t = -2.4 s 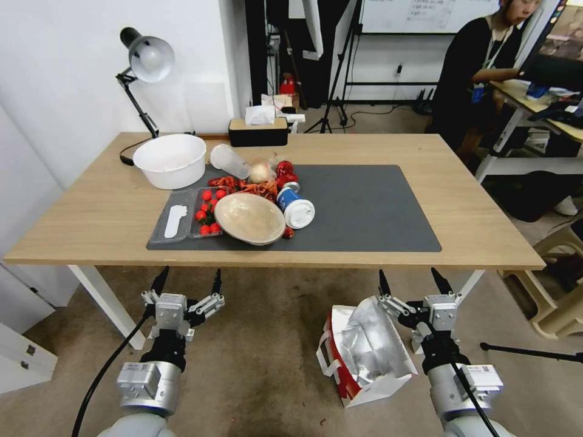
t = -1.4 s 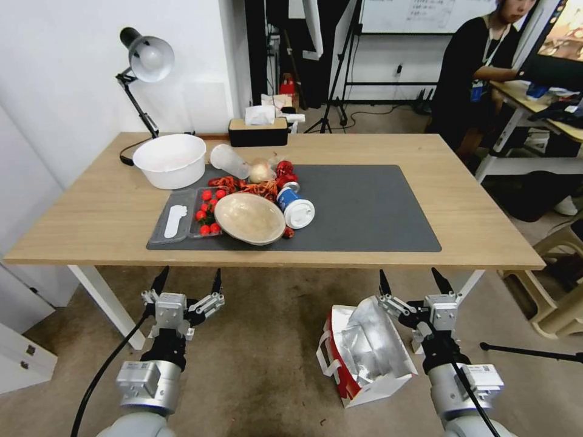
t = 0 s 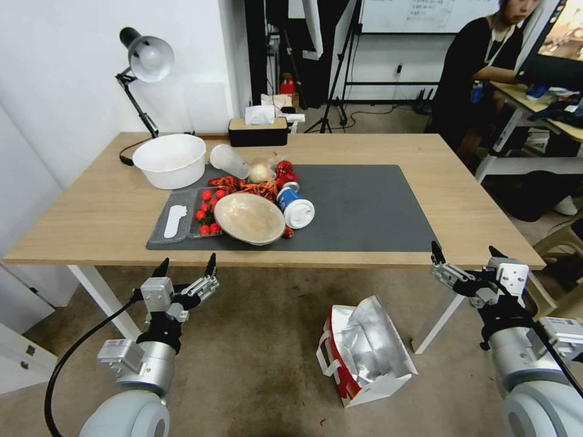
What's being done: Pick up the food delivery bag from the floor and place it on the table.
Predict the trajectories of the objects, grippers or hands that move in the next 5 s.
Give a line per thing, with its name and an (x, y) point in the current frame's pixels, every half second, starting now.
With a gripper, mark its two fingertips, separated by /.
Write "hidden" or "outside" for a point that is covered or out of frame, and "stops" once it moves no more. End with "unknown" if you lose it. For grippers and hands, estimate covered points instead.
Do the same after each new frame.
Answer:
red and white delivery bag: (366, 352) (368, 350) (369, 348) (371, 346) (373, 343) (374, 341) (375, 339) (376, 336) (378, 334) (380, 331) (382, 328)

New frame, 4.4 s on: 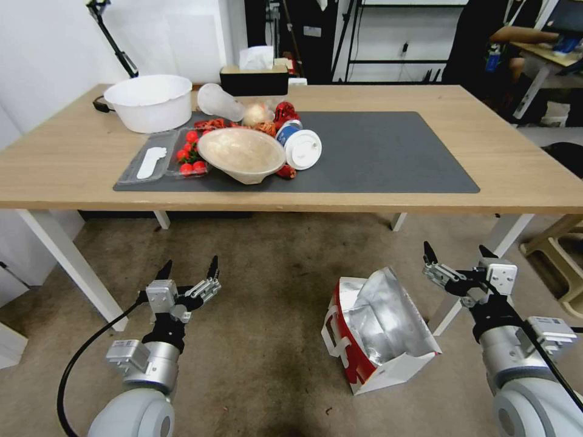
red and white delivery bag: (380, 331) (382, 328) (384, 326) (385, 324) (387, 321) (389, 317) (391, 314) (394, 310) stops
robot's right gripper: (481, 247)/(427, 243) (482, 245)/(428, 241) (481, 245)/(427, 241) (481, 245)/(427, 241) (481, 245)/(427, 242) (481, 245)/(427, 242) (481, 245)/(427, 242) (481, 245)/(427, 242) (479, 245)/(425, 242) (480, 248)/(426, 245) (470, 257)/(424, 256)

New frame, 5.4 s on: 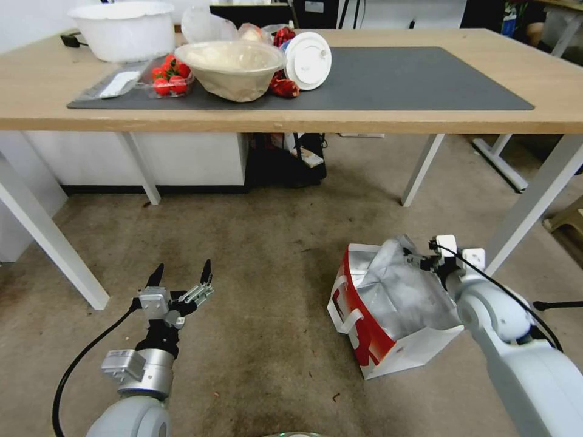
red and white delivery bag: (395, 308) (395, 308) (395, 308) (396, 308) (393, 307) (389, 305) (383, 330) (388, 342) (392, 347) (389, 349) (389, 351)
robot's right gripper: (446, 250)/(406, 251) (431, 247)/(396, 251) (416, 257)/(396, 260) (409, 259)/(406, 259) (398, 248)/(398, 248) (376, 231)/(376, 231) (365, 244)/(364, 244) (355, 253)/(355, 253) (355, 260)/(355, 260) (354, 263)/(354, 263) (354, 266)/(354, 266)

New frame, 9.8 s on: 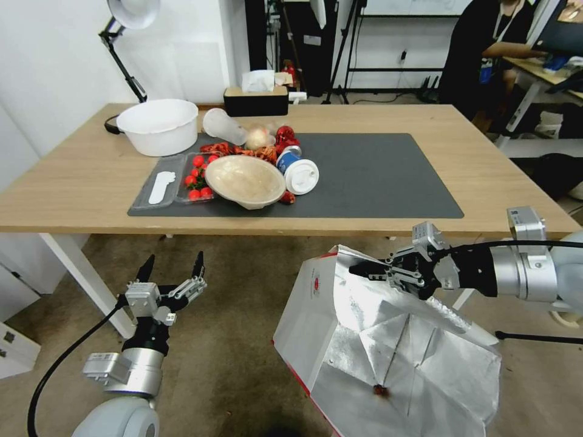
red and white delivery bag: (388, 355) (388, 355) (388, 355) (388, 355) (388, 354) (388, 354) (382, 351) (372, 308) (393, 200) (409, 178) (415, 170)
robot's right gripper: (353, 271)/(353, 271) (352, 272)/(352, 272) (352, 271)/(352, 271) (352, 271)/(352, 271) (352, 271)/(352, 271) (353, 270)/(353, 270) (350, 272)/(350, 272) (346, 214)/(346, 214) (417, 72)/(416, 72) (445, 87)/(445, 87) (459, 116)/(459, 116)

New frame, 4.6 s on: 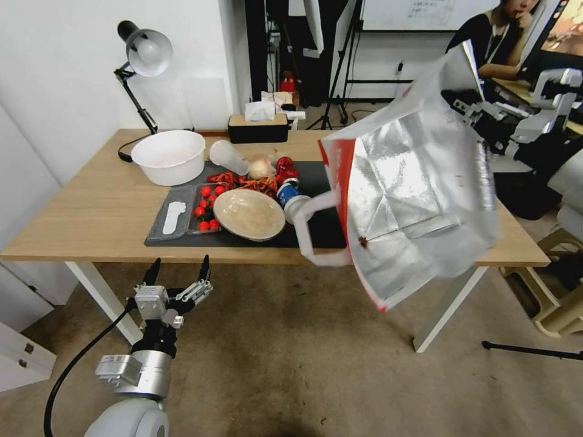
red and white delivery bag: (412, 178) (416, 168) (419, 160) (420, 158) (418, 153) (411, 155) stops
robot's right gripper: (447, 93)/(447, 93) (461, 118)/(461, 118) (463, 122)/(463, 122) (474, 126)/(460, 123) (510, 95)/(473, 90) (424, 146)/(390, 165) (442, 196)/(395, 211) (453, 219)/(404, 230) (450, 261)/(402, 265) stops

